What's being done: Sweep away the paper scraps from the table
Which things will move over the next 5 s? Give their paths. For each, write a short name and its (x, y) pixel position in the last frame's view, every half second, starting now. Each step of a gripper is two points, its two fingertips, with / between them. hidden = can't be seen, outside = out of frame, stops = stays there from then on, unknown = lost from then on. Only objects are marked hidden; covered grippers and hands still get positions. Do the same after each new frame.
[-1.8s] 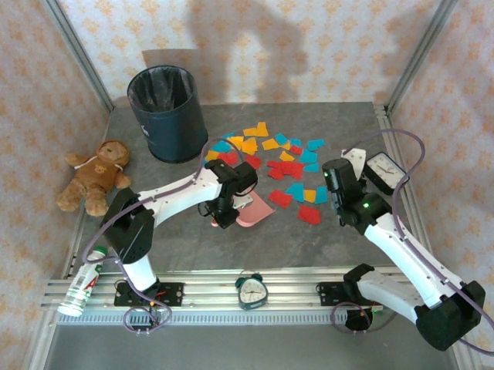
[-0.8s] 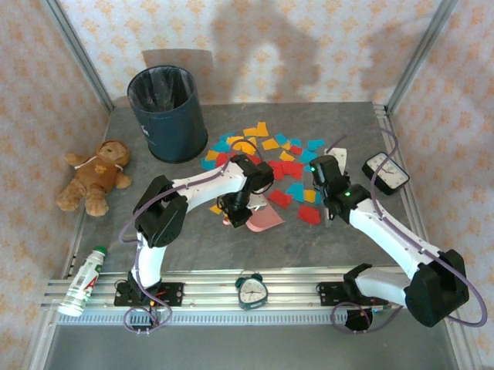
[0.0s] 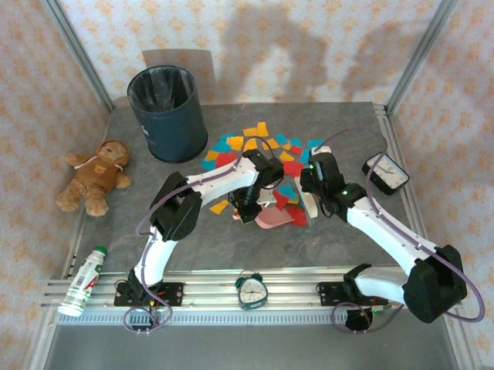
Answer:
pink dustpan: (269, 212) (269, 214) (268, 215) (269, 213) (270, 211) (268, 209) (258, 217) (254, 221) (259, 217) (263, 214) (259, 213)
cream hand brush: (309, 199) (302, 197) (318, 189) (312, 188) (306, 186) (310, 187) (316, 195) (312, 197) (302, 197) (293, 197) (301, 193)
red paper scrap: (296, 216) (289, 218) (289, 218) (290, 217) (290, 216) (289, 216) (289, 216) (289, 215) (286, 212) (284, 210) (287, 213)
blue paper scrap: (286, 191) (282, 197) (283, 197) (282, 195) (281, 194) (284, 190) (289, 190) (287, 190) (281, 190) (276, 190) (276, 190)
yellow paper scrap: (293, 199) hidden hidden hidden hidden hidden (276, 200) (274, 199) (271, 197) (269, 196) hidden
blue paper scrap: (301, 200) (287, 200) (289, 200) (287, 198) (285, 197) (286, 192) (291, 192) (291, 192) hidden hidden (279, 191)
robot's left gripper: (241, 217)/(243, 221) (241, 218)/(243, 223) (240, 219)/(243, 223) (241, 219)/(243, 223) (241, 218)/(244, 223) (242, 212)/(244, 217) (228, 225)/(231, 229) (225, 229)/(228, 234) (234, 221)/(237, 225) (235, 221)/(238, 225) (231, 218)/(234, 223)
robot's right gripper: (306, 173)/(313, 173) (302, 171)/(308, 171) (318, 164)/(325, 165) (306, 166)/(312, 166) (296, 167)/(302, 166) (313, 163)/(319, 163) (317, 170)/(323, 170) (311, 170)/(317, 170) (299, 170)/(305, 170) (294, 171)/(300, 171) (305, 167)/(311, 167)

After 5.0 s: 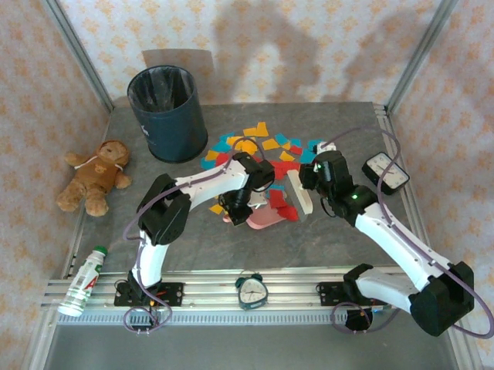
pink dustpan: (259, 213) (250, 218) (253, 215) (257, 212) (258, 213) (257, 219) (256, 224) (259, 227) (266, 225) (269, 216) (265, 190)
cream hand brush: (301, 193) (313, 194) (302, 195) (291, 195) (290, 195) (304, 195) (315, 197) (310, 204) (298, 199) (304, 194) (315, 192)
red paper scrap: (277, 199) (278, 199) (274, 201) (270, 204) (267, 208) (266, 216) (265, 223) (266, 225) (266, 224) (268, 217) (262, 193)
red paper scrap: (287, 213) (287, 214) (284, 213) (282, 212) (280, 213) (281, 215) (281, 217) (280, 217) (279, 215) (281, 211) (275, 184)
blue paper scrap: (276, 190) (276, 191) (271, 191) (267, 192) (263, 196) (260, 208) (257, 217) (258, 220) hidden hidden hidden
robot's left gripper: (231, 218)/(234, 223) (222, 225)/(225, 229) (224, 224)/(227, 229) (229, 218)/(232, 222) (232, 217)/(235, 222) (230, 223)/(232, 228) (226, 230)/(229, 234) (229, 232)/(232, 237) (238, 231)/(240, 235) (244, 226)/(246, 230) (238, 204)/(241, 208)
robot's right gripper: (305, 167)/(311, 167) (315, 168)/(321, 169) (305, 166)/(311, 166) (290, 166)/(296, 166) (281, 168)/(287, 167) (298, 160)/(304, 160) (320, 172)/(327, 173) (316, 180)/(322, 182) (302, 175)/(308, 177) (303, 172)/(309, 173) (323, 167)/(329, 168)

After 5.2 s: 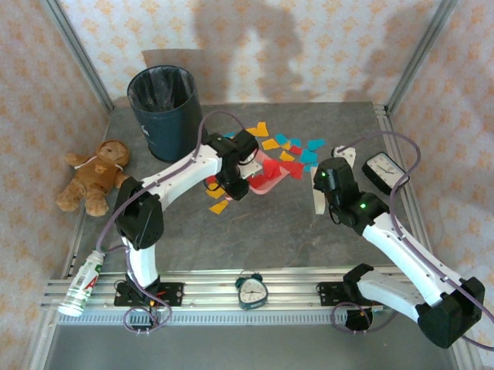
pink dustpan: (261, 175) (234, 132) (207, 90) (188, 69) (173, 63) (169, 61) (166, 58) (178, 73) (208, 119) (225, 149) (236, 161)
cream hand brush: (320, 193) (318, 193) (316, 194) (315, 195) (314, 195) (314, 195) (312, 194) (304, 185) (294, 162) (290, 150) (297, 161)
red paper scrap: (258, 180) (233, 137) (208, 94) (186, 73) (168, 66) hidden hidden hidden hidden hidden hidden
red paper scrap: (271, 167) (240, 122) (209, 77) (184, 58) (161, 56) hidden hidden hidden hidden hidden hidden
red paper scrap: (293, 169) (293, 169) (293, 169) (293, 169) (293, 169) (293, 169) (293, 169) (293, 169) (293, 169) (293, 169) (298, 178)
robot's left gripper: (236, 193)/(239, 196) (229, 142)/(234, 144) (205, 110)/(210, 110) (194, 101)/(198, 99) (189, 89)/(191, 85) (189, 79)/(189, 74) (186, 71)/(185, 66) (192, 100)/(194, 96) (210, 158)/(215, 158) (214, 181)/(219, 182) (217, 190)/(222, 192)
robot's right gripper: (324, 167)/(331, 169) (322, 168)/(328, 170) (319, 170)/(325, 171) (317, 170)/(324, 171) (317, 170)/(323, 171) (316, 171)/(323, 171) (316, 171)/(322, 172) (316, 161)/(322, 163) (311, 138)/(315, 141) (309, 126)/(313, 130) (318, 145)/(322, 149)

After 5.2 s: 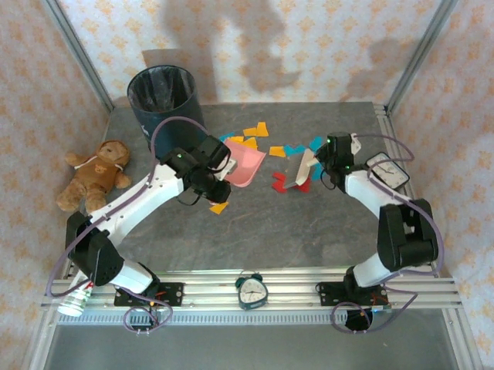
pink dustpan: (240, 166) (249, 182) (254, 195) (259, 208) (263, 213) (268, 212) (273, 209) (278, 207) (276, 207) (274, 204) (270, 200)
cream hand brush: (302, 168) (305, 174) (319, 179) (334, 184) (336, 185) (328, 186) (317, 188) (306, 190) (306, 185) (310, 177) (317, 166)
red paper scrap: (279, 186) (284, 199) (284, 199) (285, 200) (285, 200) (284, 200) (283, 202) (281, 203) (279, 206) (276, 205) (272, 200)
red paper scrap: (280, 177) (286, 191) (286, 191) (286, 191) (286, 191) (286, 193) (286, 197) (286, 201) (283, 203) (280, 201) (276, 197)
red paper scrap: (301, 184) (310, 197) (309, 197) (309, 197) (309, 197) (306, 198) (301, 200) (295, 203) (289, 204) (284, 202) (281, 198)
yellow paper scrap: hidden hidden hidden (300, 184) (300, 184) (298, 185) (293, 188) (288, 190) hidden hidden hidden
blue paper scrap: (289, 150) (295, 164) (295, 164) (295, 165) (296, 165) (296, 165) hidden hidden hidden hidden (293, 164)
blue paper scrap: (316, 173) (318, 182) (318, 182) (318, 182) (318, 182) (314, 183) (304, 185) (294, 187) (288, 190) (283, 187) (278, 182)
robot's left gripper: (219, 194)/(224, 196) (225, 204)/(229, 207) (227, 212)/(230, 216) (233, 218)/(235, 223) (235, 220)/(237, 225) (240, 217)/(243, 222) (247, 213)/(249, 218) (249, 211)/(252, 216) (249, 212)/(251, 216) (244, 208)/(246, 212) (243, 207)/(245, 211)
robot's right gripper: (324, 150)/(328, 155) (328, 155)/(332, 159) (340, 151)/(346, 154) (343, 156)/(349, 157) (336, 157)/(342, 157) (327, 157)/(333, 157) (315, 159)/(321, 159) (300, 164)/(305, 163) (299, 161)/(305, 160) (322, 150)/(328, 150) (314, 140)/(320, 140)

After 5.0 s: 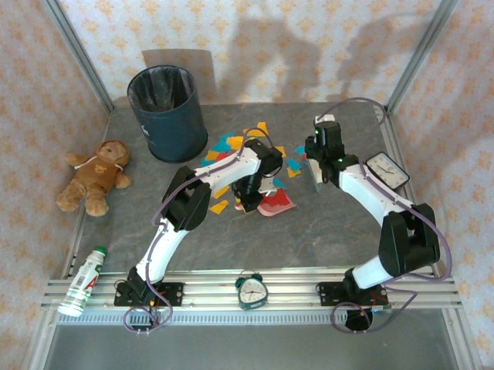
pink dustpan: (270, 200) (270, 197) (270, 196) (269, 197) (269, 197) (269, 197) (269, 197) (272, 180) (272, 150) (252, 110) (210, 80)
cream hand brush: (317, 166) (306, 166) (297, 177) (299, 175) (296, 175) (289, 183) (292, 180) (311, 168) (319, 177) stops
red paper scrap: (272, 200) (271, 197) (270, 197) (270, 198) (270, 199) (270, 200) (269, 200) (272, 186) (269, 159) (251, 120) (213, 87)
red paper scrap: (276, 197) (276, 194) (274, 194) (274, 195) (274, 195) (273, 197) (273, 197) (276, 182) (274, 153) (255, 113) (214, 79)
red paper scrap: (281, 198) (280, 194) (279, 194) (278, 195) (278, 196) (278, 198) (278, 198) (283, 181) (282, 150) (263, 106) (218, 72)
yellow paper scrap: (293, 172) (293, 172) hidden (282, 187) (282, 187) hidden (280, 187) (283, 168) (280, 136) (259, 91) (208, 61)
blue paper scrap: (293, 164) (292, 164) (280, 174) (276, 178) (276, 178) (275, 180) (274, 181) (275, 163) (269, 135) (246, 95) (198, 69)
blue paper scrap: (278, 182) (278, 180) (276, 180) (275, 180) (276, 180) (275, 182) (274, 183) (275, 165) (269, 136) (246, 96) (198, 70)
robot's left gripper: (242, 207)/(245, 211) (243, 205)/(245, 208) (242, 204)/(245, 208) (242, 205)/(245, 209) (242, 206)/(245, 210) (243, 206)/(245, 209) (243, 205)/(246, 209) (245, 192)/(248, 196) (244, 171)/(248, 175) (232, 138)/(237, 141) (206, 113)/(211, 113)
robot's right gripper: (314, 140)/(320, 140) (299, 141)/(305, 140) (289, 152)/(294, 150) (298, 148)/(303, 147) (294, 150)/(300, 149) (286, 156)/(291, 155) (292, 154)/(297, 153) (313, 145)/(320, 145) (321, 153)/(327, 154) stops

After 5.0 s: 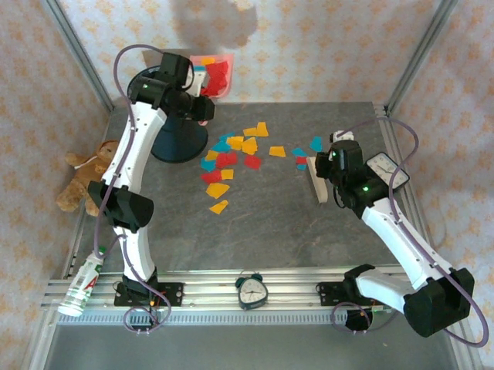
pink dustpan: (210, 80) (196, 73) (183, 65) (171, 57) (168, 55) (169, 57) (198, 96) (222, 132) (232, 146) (242, 156) (252, 167)
cream hand brush: (320, 180) (320, 181) (320, 182) (320, 183) (319, 183) (318, 175) (299, 154) (279, 136) (275, 135) (293, 138) (311, 141)
red paper scrap: (213, 87) (198, 80) (182, 74) (166, 87) hidden hidden hidden hidden hidden hidden hidden
red paper scrap: (214, 79) (198, 74) (183, 69) (171, 66) hidden hidden hidden hidden hidden hidden hidden
red paper scrap: (218, 72) (202, 69) (185, 66) (170, 62) hidden hidden hidden hidden hidden hidden hidden
yellow paper scrap: (277, 151) (277, 151) (277, 151) (277, 151) (277, 151) (277, 151) (277, 151) (277, 151) (279, 152) (288, 157) (297, 162)
yellow paper scrap: (262, 129) (262, 129) (262, 129) (262, 129) (262, 129) (262, 129) (262, 129) (262, 129) (264, 132) (276, 142) (288, 152)
robot's left gripper: (206, 113)/(211, 113) (197, 97)/(201, 94) (193, 87)/(195, 83) (192, 74)/(192, 69) (191, 68)/(189, 63) (190, 82)/(191, 77) (206, 126)/(210, 125) (210, 168)/(216, 169) (215, 174)/(220, 175) (223, 183)/(228, 185) (229, 187)/(233, 189)
robot's right gripper: (322, 155)/(329, 156) (322, 157)/(328, 158) (322, 158)/(328, 159) (321, 159)/(328, 159) (321, 159)/(328, 159) (326, 152)/(332, 153) (314, 130)/(319, 132) (294, 110)/(298, 112) (291, 113)/(294, 116) (314, 131)/(318, 134) (320, 126)/(325, 129)

